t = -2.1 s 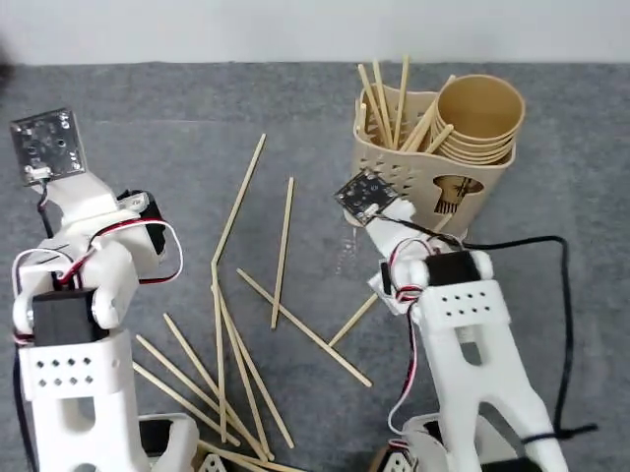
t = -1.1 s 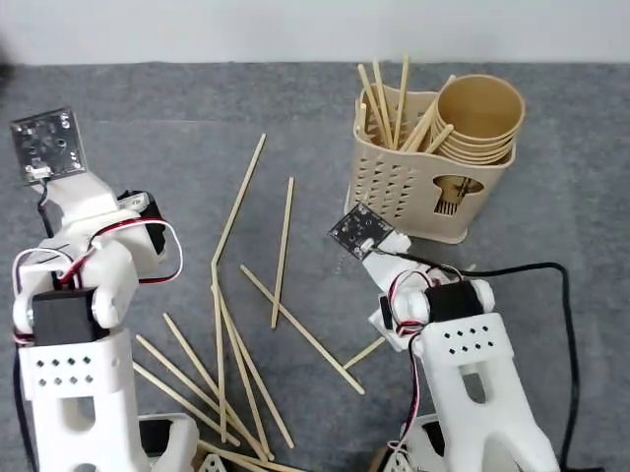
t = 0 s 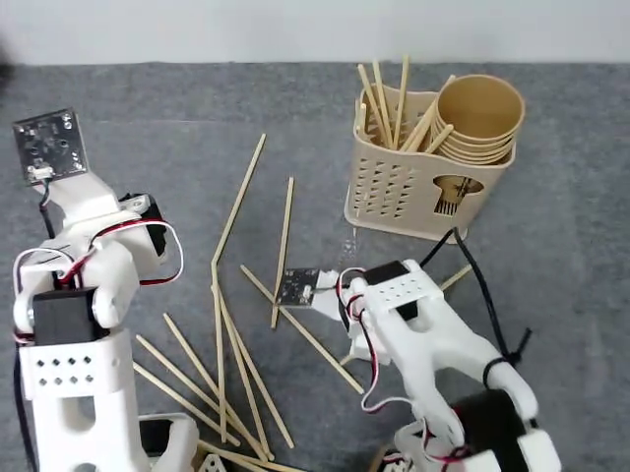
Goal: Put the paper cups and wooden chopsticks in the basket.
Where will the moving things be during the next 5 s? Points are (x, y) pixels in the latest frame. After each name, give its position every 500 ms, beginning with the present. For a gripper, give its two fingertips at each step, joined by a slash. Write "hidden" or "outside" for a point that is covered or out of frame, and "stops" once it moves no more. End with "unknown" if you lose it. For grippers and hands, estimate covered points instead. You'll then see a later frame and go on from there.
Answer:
wooden chopstick: (406, 316) (388, 268) (371, 220) (374, 141) (398, 66) (410, 98) (417, 139) (417, 136) (417, 136) (417, 136) hidden
wooden chopstick: (302, 329) (302, 329) (302, 329) (302, 329) (302, 329) (302, 329) (302, 329) (302, 329) (302, 329) (297, 337) (304, 276)
wooden chopstick: (282, 253) (282, 253) (282, 253) (282, 253) (282, 253) (282, 253) (282, 253) (282, 253) (282, 253) (268, 271) (277, 225)
wooden chopstick: (239, 200) (239, 200) (239, 200) (239, 200) (239, 200) (239, 200) (239, 200) (239, 200) (239, 200) (144, 211) (66, 222)
left gripper: (120, 260)/(134, 256) (120, 260)/(134, 256) (120, 260)/(134, 256) (122, 262)/(136, 258) (126, 265)/(140, 262) (123, 268)/(137, 264) (94, 283)/(107, 278) (71, 306)/(83, 299) (74, 315)/(86, 308) (78, 318)/(89, 312) (79, 320)/(91, 313)
right gripper: (373, 343)/(377, 334) (358, 270)/(364, 263) (342, 197)/(351, 191) (345, 93)/(358, 89) (376, 6)/(394, 3) (383, 73)/(406, 67) (319, 215)/(350, 201) (262, 287)/(294, 265) (254, 306)/(282, 284) (258, 308)/(274, 295) (276, 241)/(288, 233)

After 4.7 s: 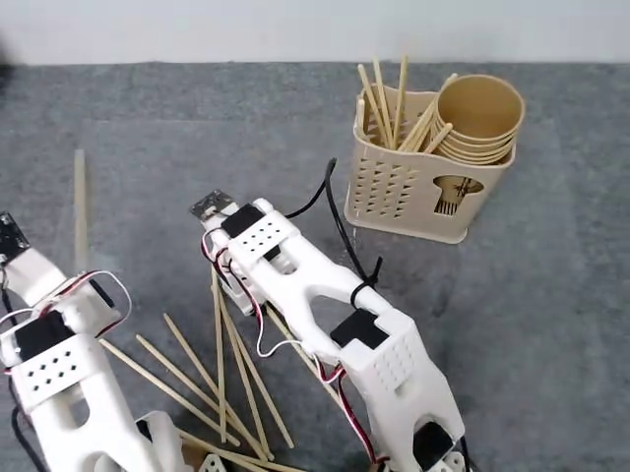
wooden chopstick: (293, 342) (312, 231) (330, 121) (363, 54) (389, 60) (392, 79) (389, 127) (391, 133) stops
wooden chopstick: (258, 283) (290, 186) (322, 88) (362, 32) (387, 40) (392, 59) (385, 129) (379, 141) stops
wooden chopstick: (81, 218) (56, 224) (32, 230) (18, 233) stops
left gripper: (79, 320)/(91, 313) (79, 321)/(91, 314) (80, 322)/(92, 315) (81, 323)/(93, 316) (81, 323)/(93, 316) (81, 323)/(93, 316) (81, 323)/(93, 316) (76, 319)/(88, 312) (48, 293)/(64, 288) (10, 245)/(36, 238) (5, 243)/(29, 237)
right gripper: (260, 308)/(270, 299) (288, 196)/(300, 190) (315, 85)/(330, 80) (354, 9)/(370, 7) (380, 18)/(395, 17) (384, 75)/(397, 72) (376, 116)/(402, 109) (343, 168)/(376, 156) (341, 282)/(366, 268) (341, 304)/(364, 289) (342, 308)/(365, 293)

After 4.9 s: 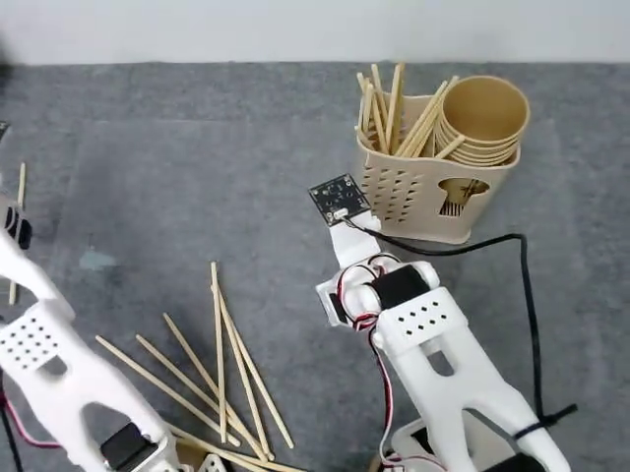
wooden chopstick: (18, 233) (20, 233) (23, 233) (25, 233) (58, 242) (112, 257) (165, 271) stops
wooden chopstick: (219, 352) (219, 352) (219, 352) (219, 352) (219, 352) (219, 352) (219, 352) (219, 352) (219, 352) (226, 351) (249, 337)
wooden chopstick: (242, 371) (242, 371) (242, 371) (242, 371) (242, 371) (242, 371) (242, 371) (242, 371) (242, 371) (247, 369) (269, 350)
wooden chopstick: (253, 367) (253, 367) (253, 367) (253, 367) (253, 367) (253, 367) (253, 367) (253, 367) (253, 367) (255, 365) (270, 344)
left gripper: (4, 242)/(29, 236) (11, 245)/(31, 241) (17, 248)/(34, 246) (20, 250)/(34, 249) (40, 253)/(52, 253) (72, 258)/(83, 257) (104, 263)/(115, 262) (65, 276)/(81, 274) (42, 285)/(60, 283) (39, 290)/(56, 288) (39, 291)/(57, 289)
right gripper: (342, 308)/(365, 293) (342, 309)/(365, 294) (342, 309)/(365, 295) (342, 310)/(365, 295) (337, 313)/(361, 298) (330, 319)/(353, 303) (323, 324)/(345, 308) (255, 324)/(276, 305) (215, 328)/(237, 307) (213, 334)/(234, 316) (232, 308)/(243, 299)

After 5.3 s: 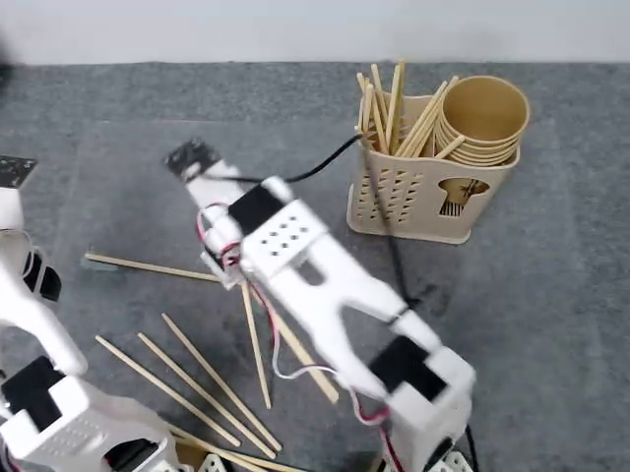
wooden chopstick: (251, 323) (266, 333) stops
wooden chopstick: (283, 328) (297, 236) (370, 86) (421, 56) (425, 74) hidden hidden (403, 126) stops
wooden chopstick: (282, 323) (299, 231) (374, 82) (423, 54) (427, 72) hidden hidden (411, 140) stops
wooden chopstick: (207, 395) (207, 395) (207, 395) (207, 395) (207, 395) (207, 395) (207, 395) (207, 395) (207, 395) (210, 392) (214, 385)
left gripper: (39, 291)/(57, 289) (39, 291)/(57, 289) (43, 295)/(61, 293) (43, 295)/(61, 293) (52, 301)/(70, 299) (75, 315)/(92, 315) (97, 333)/(113, 333) (120, 352)/(134, 351) (145, 361)/(158, 362) (163, 355)/(175, 355) (169, 329)/(181, 327)
right gripper: (242, 277)/(252, 269) (273, 189)/(283, 184) (361, 34)/(378, 32) (418, 6)/(434, 5) (407, 61)/(426, 58) (370, 179)/(400, 170) (372, 211)/(401, 204) (374, 244)/(402, 238) (380, 256)/(408, 250) (384, 264)/(411, 258) (384, 264)/(411, 258)

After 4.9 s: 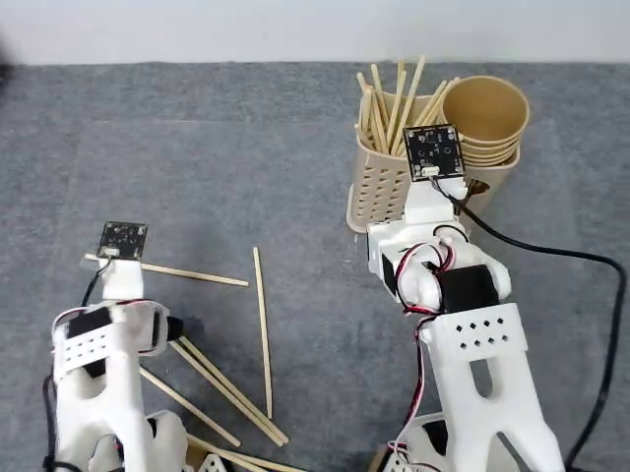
wooden chopstick: (223, 379) (216, 386) (216, 386) (217, 386) (220, 379) (220, 377) (219, 379) (219, 379) (221, 376) (224, 371) (241, 327)
wooden chopstick: (216, 383) (209, 390) (209, 390) (210, 390) (216, 384) (218, 382) (218, 383) (218, 383) (219, 381) (221, 375) (238, 329)
left gripper: (170, 330)/(182, 328) (168, 326)/(180, 325) (182, 338)/(193, 338) (181, 344)/(193, 344) (186, 346)/(198, 346) (178, 326)/(191, 326) (125, 306)/(138, 305) (3, 322)/(14, 316) (0, 338)/(7, 332) (0, 342)/(6, 336) (0, 345)/(6, 339)
right gripper: (384, 264)/(411, 258) (384, 264)/(411, 258) (384, 266)/(411, 260) (384, 266)/(411, 261) (384, 266)/(411, 261) (383, 271)/(410, 265) (357, 297)/(383, 287) (272, 373)/(290, 352) (235, 404)/(250, 385) (237, 394)/(247, 381) (251, 347)/(259, 338)

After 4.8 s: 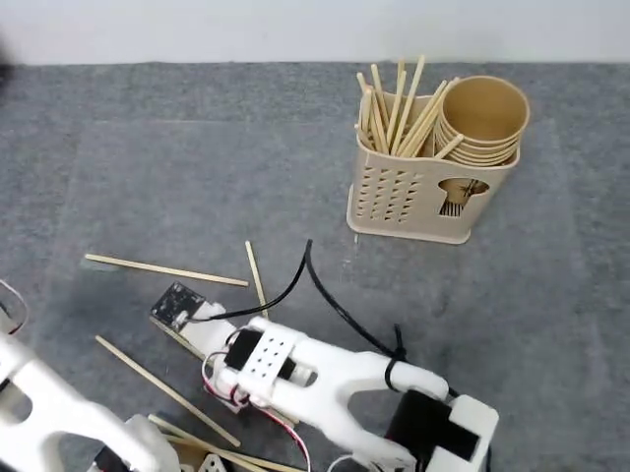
wooden chopstick: (268, 324) (268, 322) (269, 320) (270, 318) (270, 318) (270, 318) (270, 318) (270, 318) (264, 318) (274, 315) (279, 314)
wooden chopstick: (225, 369) (258, 279) (291, 188) (324, 98) (385, 64) (396, 99) (401, 133) (404, 138) stops
wooden chopstick: (222, 372) (255, 281) (288, 189) (321, 98) (382, 64) (392, 100) (402, 134) (408, 139) stops
right gripper: (238, 388)/(245, 379) (266, 300)/(276, 292) (294, 211)/(306, 205) (322, 122)/(337, 118) (378, 66)/(391, 64) (371, 117)/(391, 112) (321, 225)/(348, 212) (271, 304)/(294, 288) (256, 320)/(277, 303) (248, 323)/(272, 306) (255, 320)/(278, 303)

